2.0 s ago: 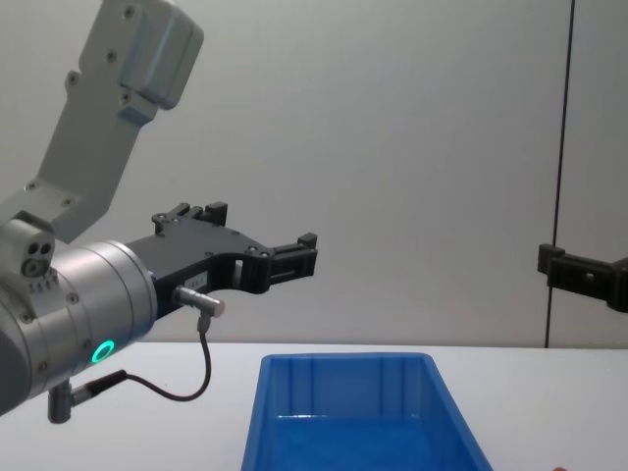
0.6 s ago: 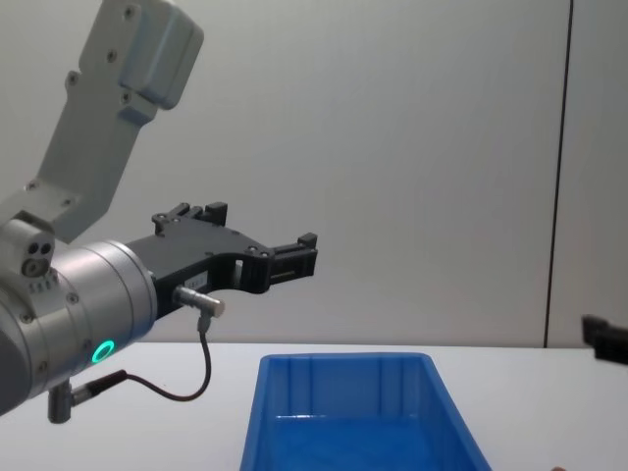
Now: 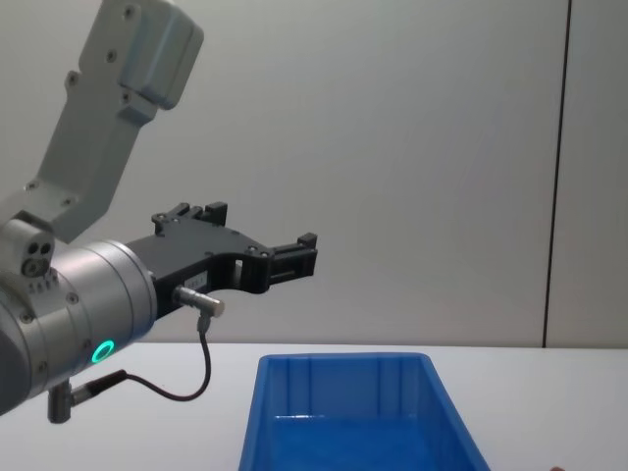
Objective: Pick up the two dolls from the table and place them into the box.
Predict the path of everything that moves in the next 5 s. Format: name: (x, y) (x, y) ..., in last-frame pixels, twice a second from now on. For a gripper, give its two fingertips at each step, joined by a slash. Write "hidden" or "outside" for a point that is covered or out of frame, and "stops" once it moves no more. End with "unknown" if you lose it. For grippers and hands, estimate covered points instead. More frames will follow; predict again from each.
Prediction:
pink pig toy: hidden hidden hidden hidden hidden hidden (539, 296) (434, 325) (412, 468) (394, 469) (394, 469)
right gripper: outside outside outside outside outside outside (518, 321)/(559, 311) (406, 320)/(451, 308) (364, 349)/(431, 323) (410, 368)/(487, 336) (472, 416)/(550, 380)

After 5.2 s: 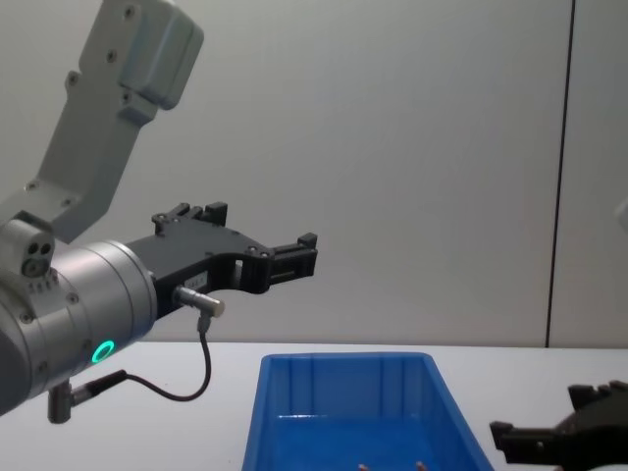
pink pig toy: (394, 469) (394, 469) (394, 469) (394, 469) (394, 469) (394, 469) (412, 469) (431, 469) stops
brown lion toy: (559, 469) hidden (564, 469) (574, 469) (565, 431) (501, 331) (405, 375) (328, 454) (308, 443) stops
left gripper: (221, 214)/(309, 245) (221, 214)/(309, 245) (221, 214)/(309, 245) (221, 214)/(309, 245) (221, 214)/(309, 245) (221, 214)/(309, 245) (221, 214)/(309, 245) (221, 214)/(309, 245) (221, 214)/(309, 245) (218, 217)/(306, 250) (194, 252)/(283, 287)
right gripper: (498, 435)/(575, 397) (518, 465)/(595, 437) (526, 469)/(601, 464) outside (533, 438)/(581, 426) (467, 342)/(518, 321) (394, 319)/(456, 293) (369, 331)/(443, 301) (430, 309)/(505, 282) (502, 286)/(574, 262) (529, 278)/(600, 255)

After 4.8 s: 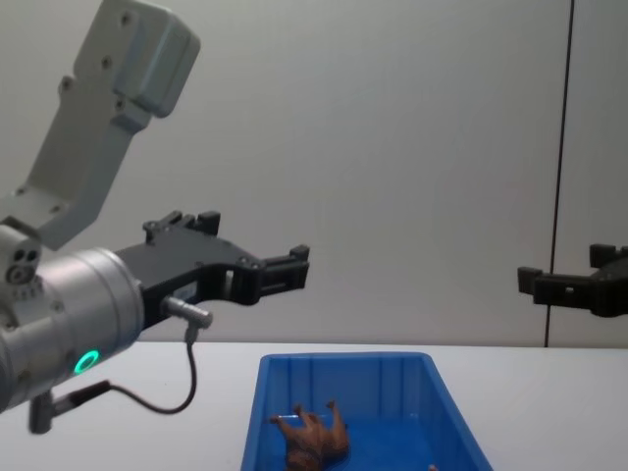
left gripper: (213, 223)/(301, 257) (165, 295)/(255, 333) (129, 394)/(219, 432) outside outside outside outside outside outside outside (198, 393)/(224, 413)
right gripper: (524, 280)/(596, 256) (536, 276)/(607, 252) (540, 275)/(610, 251) stops

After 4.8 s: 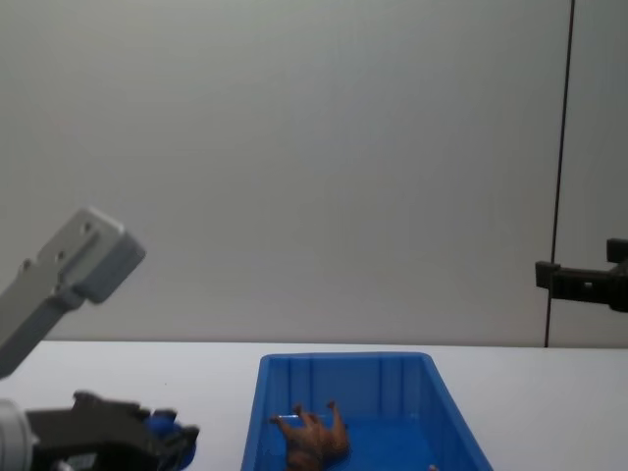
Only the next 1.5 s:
blue round toy: (166, 444) (246, 381) (293, 343) hidden
left gripper: (168, 420)/(191, 438) (244, 354)/(274, 375) (294, 298)/(338, 328) (300, 267)/(369, 310)

